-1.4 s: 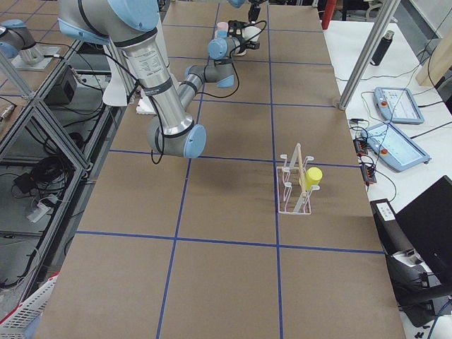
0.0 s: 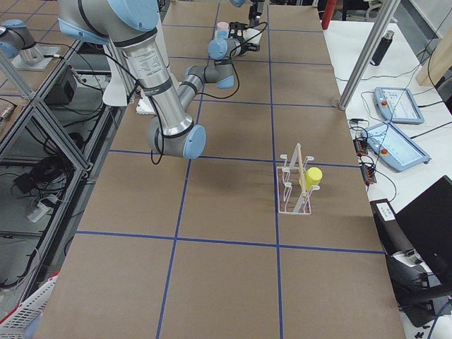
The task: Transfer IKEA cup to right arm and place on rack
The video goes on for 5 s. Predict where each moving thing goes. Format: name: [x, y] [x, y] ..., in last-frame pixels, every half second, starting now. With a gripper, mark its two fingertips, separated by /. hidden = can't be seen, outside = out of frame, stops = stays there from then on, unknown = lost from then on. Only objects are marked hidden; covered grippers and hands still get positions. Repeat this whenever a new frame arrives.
white cup: [253, 36] [264, 55] [276, 74] [288, 93] [308, 121] [327, 149] [335, 169] [334, 182] [328, 187] [326, 188] [324, 189]
robot's left gripper: [252, 28]/[257, 25] [260, 24]/[264, 23] [262, 19]/[263, 21] [263, 5]/[261, 9] [262, 3]/[260, 8] stops
robot's right gripper: [248, 46]/[259, 48] [258, 59]/[269, 61] [267, 72]/[278, 73] [281, 93]/[295, 92] [300, 127]/[318, 123] [320, 157]/[338, 151] [335, 182]/[351, 174] [326, 192]/[342, 185] [320, 197]/[336, 191] [319, 200]/[333, 193] [317, 199]/[332, 192]

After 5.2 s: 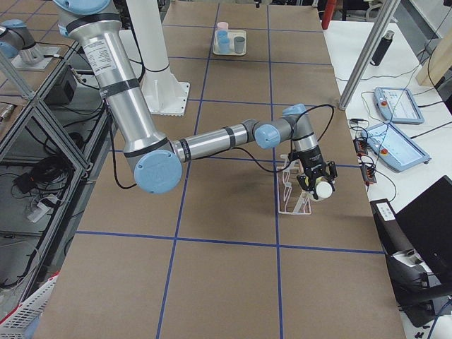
white cup: [323, 190] [322, 190] [321, 190] [320, 190] [318, 191] [313, 194] stops
robot's left gripper: [260, 3]/[258, 8] [260, 3]/[258, 8] [260, 4]/[258, 8] [260, 4]/[258, 8] [260, 4]/[258, 8] [260, 4]/[258, 8] [260, 3]/[258, 7] outside/[257, 4] [254, 3]/[251, 7] [249, 19]/[247, 25] [242, 31]/[240, 37]
robot's right gripper: [317, 199]/[331, 191] [317, 200]/[331, 192] [316, 199]/[330, 191] [315, 197]/[329, 190] [315, 196]/[329, 188] [313, 193]/[332, 183] [316, 180]/[336, 169] [302, 155]/[325, 148] [279, 116]/[301, 119] [262, 96]/[279, 105] [259, 96]/[275, 105]

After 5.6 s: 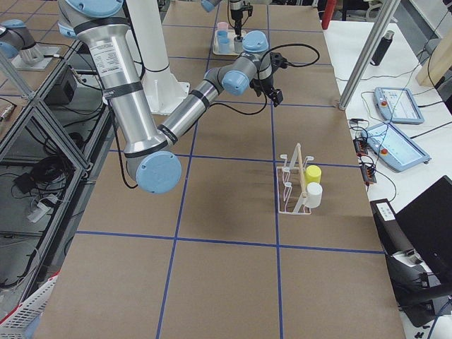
grey cup: [239, 45] [241, 42] [243, 39] [245, 36] [251, 31] [257, 25] [257, 24] [253, 29] [250, 33] [246, 38] [242, 42]
robot's left gripper: [240, 36]/[239, 39] [239, 37]/[239, 39] [239, 38]/[239, 38] [243, 29]/[243, 29] [251, 24]/[251, 24] [256, 20]/[256, 20] [256, 20]/[256, 20] [251, 26]/[251, 26] [247, 32]/[247, 32] [243, 36]/[243, 36] [241, 38]/[241, 38]
robot's right gripper: [260, 96]/[276, 105] [260, 96]/[276, 105] [261, 97]/[276, 106] [260, 96]/[276, 104] [258, 93]/[274, 100] [252, 88]/[268, 93] [245, 72]/[260, 77] [239, 67]/[253, 71] [234, 61]/[249, 64] [234, 59]/[248, 62] [234, 57]/[249, 60]

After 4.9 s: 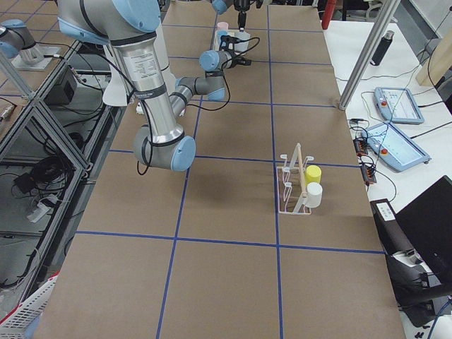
grey cup: [242, 42] [242, 44] [242, 45] [243, 46] [243, 46] [243, 46] [243, 46] [244, 47] [250, 50] [261, 56] [271, 61]
robot's left gripper: [241, 38]/[241, 38] [241, 40]/[241, 40] [242, 42]/[242, 42] [242, 43]/[242, 43] [242, 43]/[242, 43] [243, 43]/[243, 43] [243, 43]/[243, 43] [243, 43]/[243, 43] [245, 41]/[247, 37] [253, 35]/[255, 31] [261, 27]/[261, 28]
robot's right gripper: [234, 57]/[249, 61] [235, 56]/[250, 59] [235, 54]/[251, 57] [238, 52]/[253, 55] [238, 53]/[252, 55] [238, 53]/[251, 55] [239, 53]/[250, 55] [240, 54]/[250, 55] [240, 54]/[251, 56] [246, 56]/[256, 58] [259, 68]/[269, 70]

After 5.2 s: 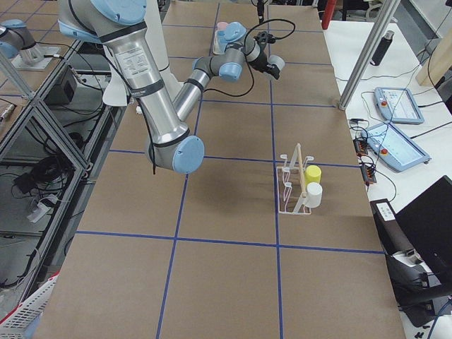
grey cup: [275, 64] [286, 81] [297, 99] [307, 112] [318, 125] [326, 136] [323, 142] [321, 148] [318, 152] [316, 155] [313, 158]
robot's left gripper: [262, 22]/[261, 24] [260, 11]/[257, 15] [257, 4]/[254, 7] stops
robot's right gripper: [266, 74]/[277, 77] [280, 87]/[293, 88] [292, 106]/[307, 105] [308, 129]/[324, 123] [320, 138]/[336, 130] [322, 147]/[337, 139] [320, 154]/[335, 146] [316, 160]/[331, 153] [313, 162]/[327, 156] stops

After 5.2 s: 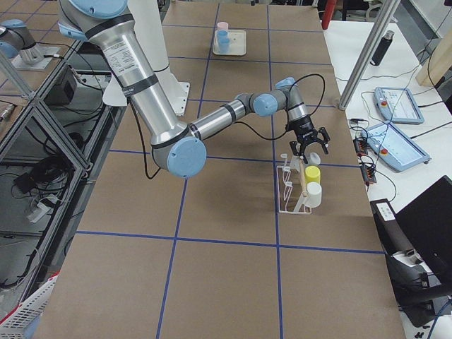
robot's left gripper: [257, 3]/[253, 6] [257, 3]/[253, 6] [257, 2]/[254, 5] outside/[256, 4] [252, 5]/[250, 11] [237, 12]/[234, 18] [230, 17]/[227, 23] [228, 18]/[224, 24] [227, 19]/[223, 25] [226, 24]/[224, 26] [226, 25]/[226, 25]
robot's right gripper: [308, 163]/[325, 155] [310, 158]/[330, 148] [312, 140]/[333, 130] [292, 116]/[314, 115] [276, 90]/[293, 99] [267, 91]/[283, 101] stops

